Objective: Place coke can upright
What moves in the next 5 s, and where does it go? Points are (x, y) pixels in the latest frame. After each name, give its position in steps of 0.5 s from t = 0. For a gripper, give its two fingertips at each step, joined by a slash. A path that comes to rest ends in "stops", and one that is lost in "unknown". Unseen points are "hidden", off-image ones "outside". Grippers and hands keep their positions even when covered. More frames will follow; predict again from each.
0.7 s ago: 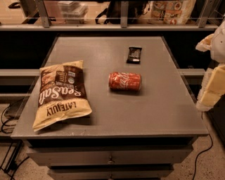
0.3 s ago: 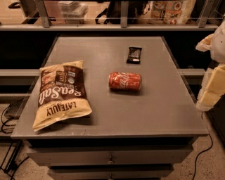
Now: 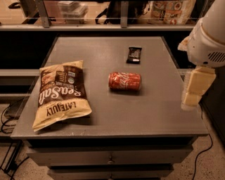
robot gripper: (187, 107)/(180, 48) (180, 106)/(172, 48) (165, 104)/(156, 49) (147, 100)/(139, 49) (135, 96)/(130, 50) (130, 97)/(127, 53) (126, 99)/(124, 56) (124, 100)/(122, 59) (123, 98)/(122, 66) (121, 93)/(121, 74) (120, 89)/(120, 74)

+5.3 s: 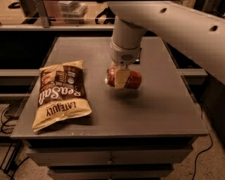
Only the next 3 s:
red coke can: (123, 78) (125, 75) (126, 74) (126, 74) (125, 75) (124, 76) (121, 77)
robot gripper: (119, 88)/(120, 72) (121, 83)/(121, 67) (121, 80)/(121, 64) (121, 80)/(121, 64) (120, 80)/(121, 65) (119, 80)/(120, 65) (115, 80)/(117, 65)

